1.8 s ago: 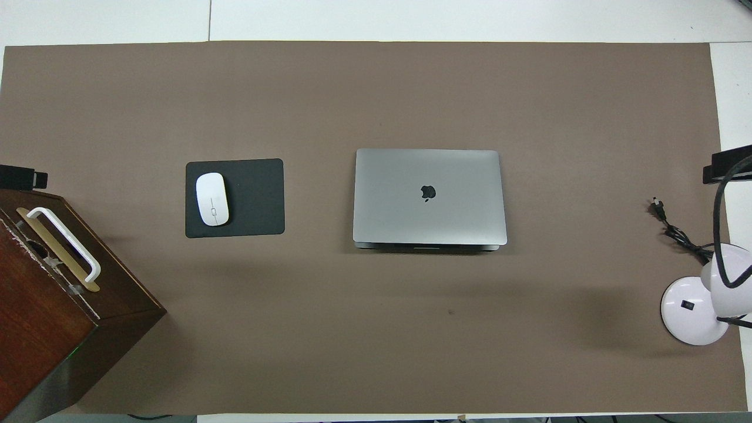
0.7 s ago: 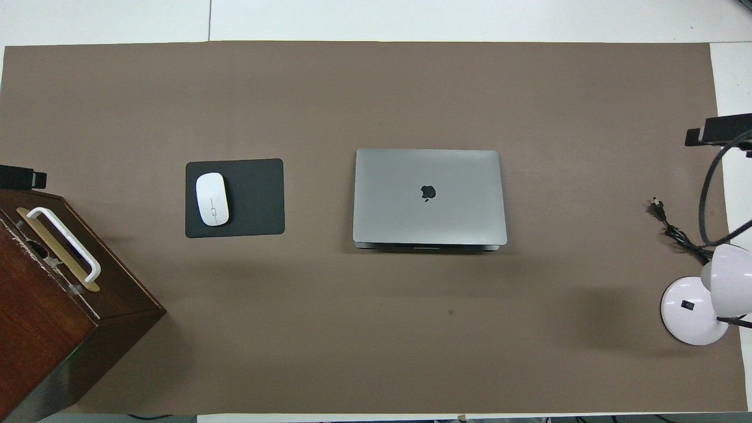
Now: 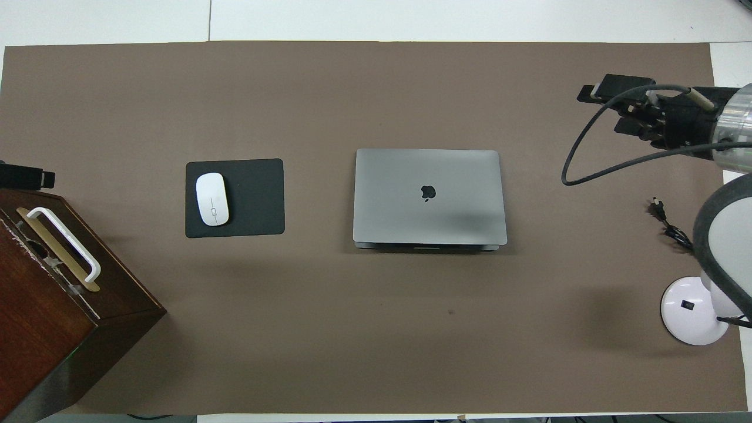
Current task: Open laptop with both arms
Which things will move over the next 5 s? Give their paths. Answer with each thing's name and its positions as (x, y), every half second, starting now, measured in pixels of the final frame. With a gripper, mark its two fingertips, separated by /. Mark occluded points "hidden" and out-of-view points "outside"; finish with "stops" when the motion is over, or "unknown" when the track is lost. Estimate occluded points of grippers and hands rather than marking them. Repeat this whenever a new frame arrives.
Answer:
robot's left gripper: (44, 177)/outside (47, 173)/(2, 173) (30, 170)/(29, 170) (88, 156)/(87, 156) (165, 169)/(165, 169) (224, 183)/(224, 183) (274, 211)/(274, 211) (302, 219)/(301, 219) (326, 236)/(326, 236) (346, 251)/(345, 250) (355, 258)/(354, 258)
robot's right gripper: (616, 122)/(582, 94) (568, 133)/(547, 92) (553, 172)/(538, 130) (537, 202)/(526, 163) (520, 236)/(509, 201) (512, 257)/(504, 222) (506, 271)/(502, 236) (506, 274)/(502, 239) (502, 275)/(496, 239) (501, 275)/(494, 239) (494, 271)/(486, 235)

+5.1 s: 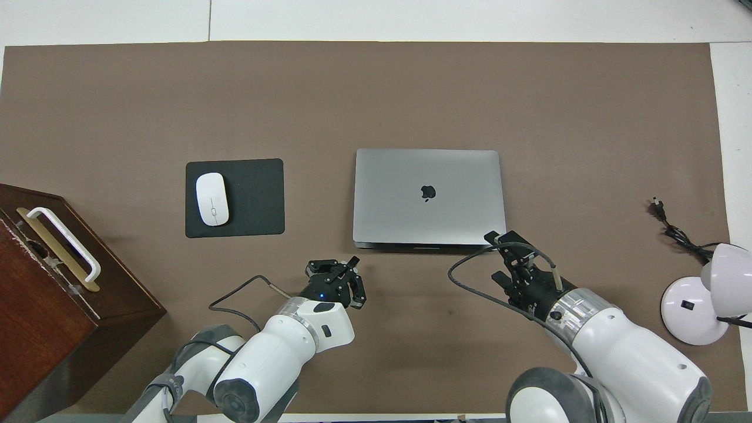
robot's left gripper: (355, 259)/(355, 259) (359, 255)/(359, 255) (360, 247)/(360, 247) (361, 244)/(361, 244) (361, 241)/(361, 240) stops
robot's right gripper: (491, 270)/(483, 234) (484, 271)/(475, 235) (474, 274)/(464, 238) (468, 268)/(457, 231) (463, 260)/(453, 223) (459, 252)/(448, 216) (456, 245)/(445, 209) (456, 236)/(446, 199) (449, 209)/(442, 172) (438, 180)/(432, 139) (444, 158)/(441, 116)

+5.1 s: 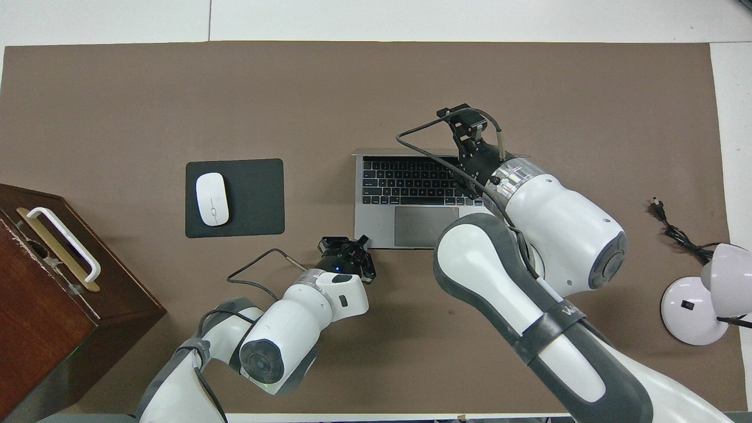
silver laptop: (429, 200) (430, 186) (431, 176) stops
robot's left gripper: (363, 237)/(363, 237) (363, 237)/(363, 237) (363, 237)/(363, 237) (363, 237)/(363, 237) (363, 237)/(363, 237) (358, 231)/(357, 231) (355, 221)/(355, 221) (334, 214)/(334, 214) (279, 197)/(278, 197) (198, 192)/(187, 187) (133, 198)/(77, 184)
robot's right gripper: (445, 156)/(441, 113) (448, 134)/(447, 90) (444, 121)/(443, 76) (445, 110)/(445, 65) (422, 109)/(422, 61) (416, 116)/(419, 61) (474, 73)/(475, 15) (553, 1)/outside (601, 21)/outside (653, 89)/(600, 75) outside/(724, 137)

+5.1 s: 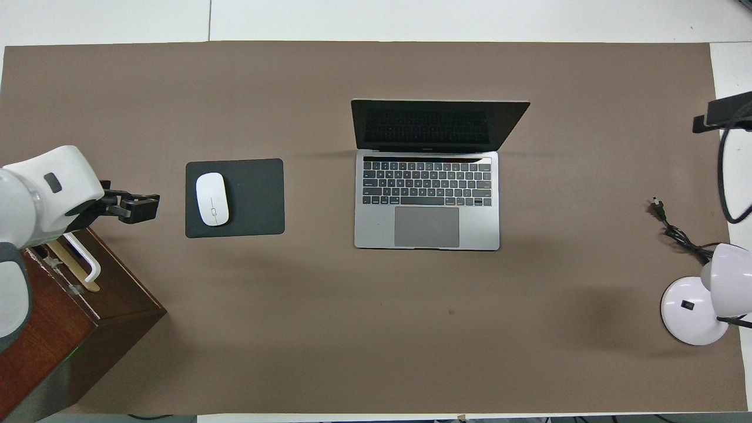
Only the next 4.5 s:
robot's left gripper: (108, 195)/(48, 183) (45, 194)/outside (35, 202)/outside (41, 204)/outside (41, 198)/outside (27, 189)/outside (45, 191)/outside (47, 193)/outside stops
robot's right gripper: outside/(730, 147) (735, 179)/(667, 169) (740, 188)/(671, 178) (746, 182)/(677, 171) outside/(696, 171) outside/(696, 169) outside/(686, 169) outside/(685, 177) (750, 192)/(681, 183) outside/(691, 187)

